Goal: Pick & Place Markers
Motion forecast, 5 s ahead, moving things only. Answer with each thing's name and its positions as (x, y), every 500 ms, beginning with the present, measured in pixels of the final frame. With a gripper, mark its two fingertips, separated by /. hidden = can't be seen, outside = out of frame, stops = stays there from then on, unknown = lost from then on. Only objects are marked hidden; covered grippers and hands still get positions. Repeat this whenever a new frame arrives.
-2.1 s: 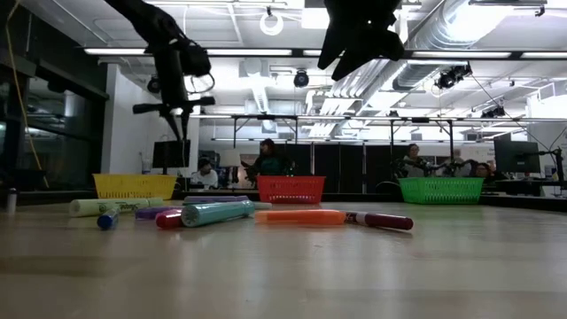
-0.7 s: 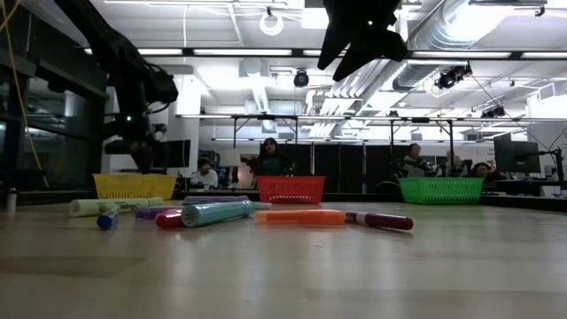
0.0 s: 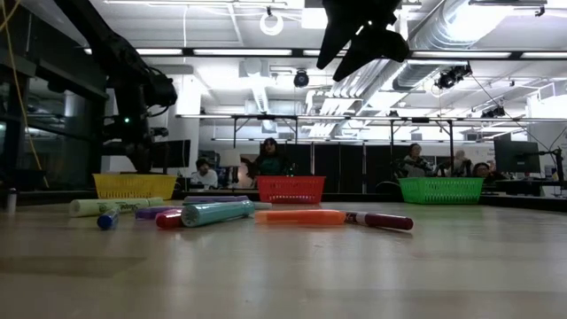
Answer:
robot's left gripper: (144, 175)/(146, 173) (145, 175)/(148, 173) (145, 175)/(150, 173) (149, 173)/(157, 169) (166, 151)/(176, 146) (181, 129)/(191, 122) (179, 111)/(189, 104) (190, 119)/(197, 113) (210, 158)/(215, 154) (226, 162)/(229, 162) (228, 186)/(231, 189)
robot's right gripper: (320, 67)/(332, 78) (319, 67)/(332, 78) (319, 67)/(332, 78) (320, 67)/(332, 78) (320, 66)/(332, 78) (321, 65)/(332, 77) (324, 63)/(332, 75) (351, 78)/(356, 88) (368, 79)/(374, 86) (382, 74)/(388, 89) (383, 58)/(386, 77)

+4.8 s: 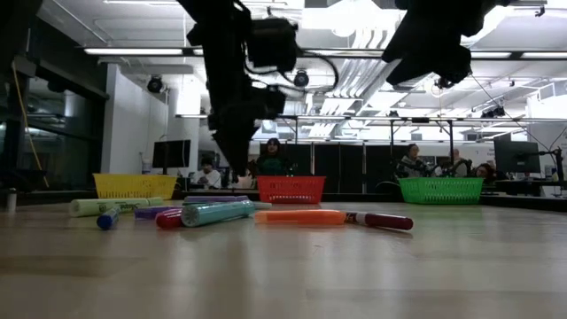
green-capped marker: (229, 206) (229, 206) (229, 206) (229, 206) (229, 206) (231, 198) (234, 186) (237, 174) (232, 141) (203, 132) (195, 125)
robot's left gripper: (235, 173)/(238, 175) (219, 198)/(222, 202) (223, 201)/(226, 206) (220, 209)/(223, 212) (221, 212)/(222, 212) (221, 213)/(221, 213) (232, 205)/(232, 205) (237, 174)/(238, 174) (226, 144)/(227, 144) (207, 132)/(208, 131) (198, 123)/(200, 123)

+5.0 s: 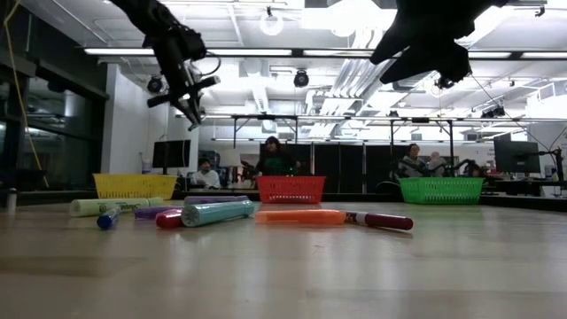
green-capped marker: (195, 125) (164, 138) (146, 151) (143, 164) (138, 170) (134, 176) (135, 179) hidden hidden hidden hidden
robot's left gripper: (198, 123)/(200, 123) (164, 136)/(166, 135) (147, 152)/(149, 151) (147, 165)/(148, 164) (143, 173)/(143, 172) (135, 176)/(137, 174) (138, 176)/(140, 174) (147, 172)/(150, 170) (148, 172)/(151, 170) (143, 172)/(146, 170) (138, 175)/(147, 168)

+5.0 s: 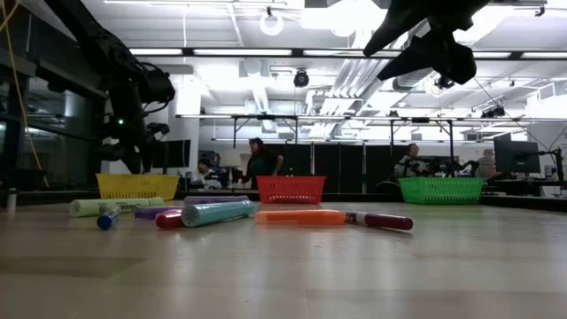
robot's left gripper: (138, 175)/(147, 168) (150, 174)/(162, 167) (172, 168)/(186, 161) (193, 156)/(203, 145) (194, 124)/(201, 110) (188, 92)/(192, 75) (160, 56)/(158, 34) (121, 28)/outside (98, 11)/outside stops
robot's right gripper: (365, 55)/(376, 74) (366, 55)/(376, 74) (367, 54)/(377, 74) (370, 53)/(379, 73) (380, 63)/(389, 83) (368, 104)/(378, 122) (341, 129)/(356, 140) (344, 164)/(366, 167) (358, 182)/(378, 182) (352, 212)/(374, 210) (348, 234)/(371, 230)

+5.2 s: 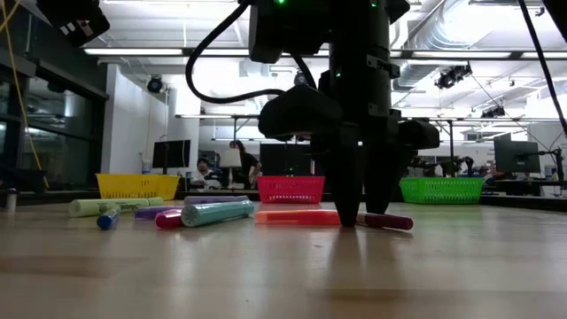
marker with dark red cap: (369, 219) (365, 220) (378, 222) (350, 154) (322, 86) (293, 19) (293, 4) (291, 2) hidden hidden hidden
robot's left gripper: (98, 13)/outside (97, 17)/outside (96, 17)/outside (118, 17)/outside outside outside outside outside outside outside outside
robot's right gripper: (352, 244)/(373, 240) (367, 246)/(374, 245) (388, 241)/(389, 240) (383, 178)/(384, 178) (335, 95)/(336, 96) (296, 26)/(297, 27) outside outside outside outside outside

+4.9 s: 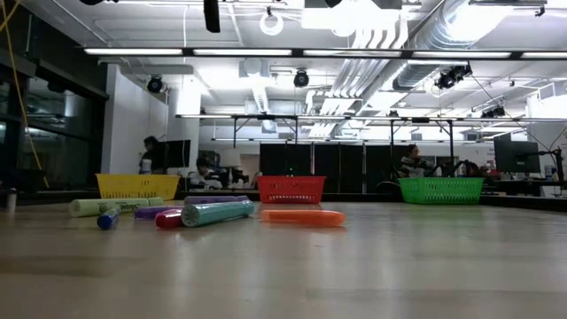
marker with dark red cap: hidden hidden (252, 14) (224, 65) (193, 98) (172, 121) (155, 142) (152, 152) (145, 166) hidden hidden
robot's left gripper: outside outside (258, 2)/outside (234, 64)/(235, 62) (200, 97)/(202, 97) (176, 129)/(177, 129) (159, 146)/(159, 147) (156, 160)/(155, 161) (152, 174)/(151, 174) (158, 177)/(157, 178) (152, 180)/(151, 180)
robot's right gripper: outside outside outside (354, 10)/(361, 18) (354, 12)/(362, 19) (356, 14)/(365, 21) stops

